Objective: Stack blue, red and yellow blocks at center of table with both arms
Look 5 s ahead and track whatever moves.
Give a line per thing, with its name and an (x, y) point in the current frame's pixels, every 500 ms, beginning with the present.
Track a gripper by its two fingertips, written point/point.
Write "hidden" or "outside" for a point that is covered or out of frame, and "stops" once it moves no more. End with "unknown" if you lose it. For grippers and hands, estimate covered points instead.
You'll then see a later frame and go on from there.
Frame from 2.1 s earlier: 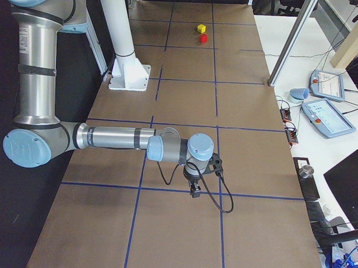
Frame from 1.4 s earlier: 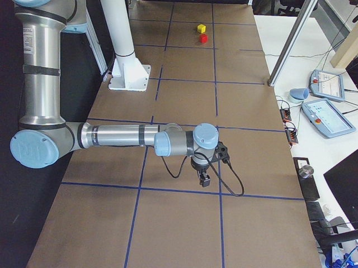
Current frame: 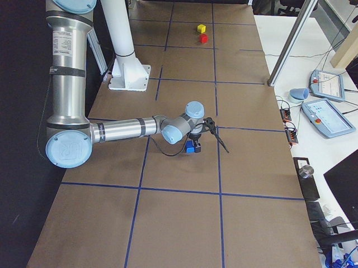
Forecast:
blue block: (191, 147) (191, 147) (191, 147) (195, 125) (200, 101) (198, 90) (195, 80) (194, 76) stops
robot's right gripper: (191, 138)/(196, 151) (189, 141)/(193, 154) (188, 144)/(191, 153) (195, 130)/(197, 137) (199, 99)/(201, 106) (195, 80)/(195, 85) (194, 74)/(193, 79) (195, 74)/(193, 80) (197, 69)/(196, 77) (206, 72)/(207, 81) (219, 97)/(224, 109)

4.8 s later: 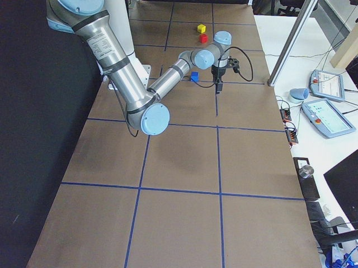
robot's left gripper: outside/(193, 3) outside/(200, 2) outside/(204, 1) (209, 12)/(203, 16) (205, 28)/(197, 31) (204, 34)/(195, 37) (205, 36)/(197, 38) (205, 36)/(197, 39) (207, 37)/(199, 40) (206, 39)/(200, 41) (205, 38)/(202, 41)
robot's right gripper: (214, 84)/(217, 94) (217, 120)/(226, 133) (191, 162)/(200, 179) (180, 168)/(187, 187) stops

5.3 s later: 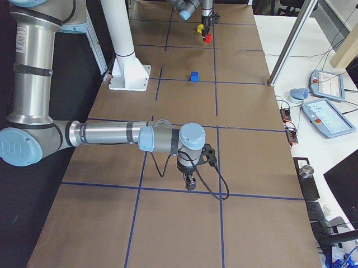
red block: (207, 38) (206, 48) (204, 57) (200, 66) (198, 70) (197, 70) stops
robot's left gripper: (207, 40)/(204, 42) (206, 48)/(205, 52) (200, 58)/(200, 62) (199, 66)/(198, 71) (196, 70)/(196, 74) (196, 70)/(195, 74) (194, 70)/(194, 75) (195, 68)/(194, 75) (203, 53)/(200, 59) (211, 32)/(206, 37) (208, 22)/(202, 27)

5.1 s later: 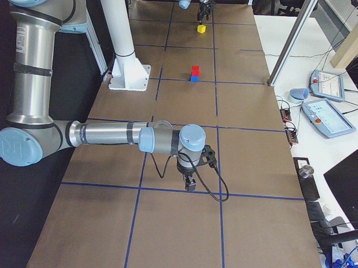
yellow block: (201, 28) (201, 28) (201, 28) (201, 28) (203, 31) (201, 38) (198, 48) (195, 59) (193, 64) stops
robot's left gripper: (207, 22)/(201, 27) (205, 23)/(200, 28) (204, 25)/(200, 29) (202, 29)/(197, 33) (203, 33)/(200, 35) (205, 38)/(203, 40) (198, 48)/(197, 51) (194, 61)/(194, 65) (194, 65)/(194, 69) (195, 64)/(195, 69) (197, 64)/(197, 69)

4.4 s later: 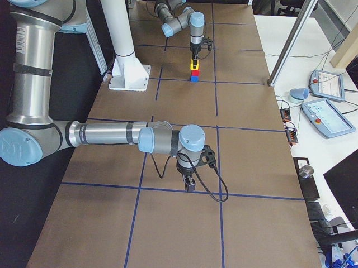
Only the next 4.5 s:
robot's left gripper: (195, 64)/(195, 69) (197, 64)/(197, 69) (198, 65)/(198, 70) (198, 64)/(198, 70) (205, 54)/(204, 61) (212, 33)/(209, 38) (209, 9)/(206, 13) (197, 1)/(196, 5) (192, 1)/(191, 5) (192, 0)/(191, 4)

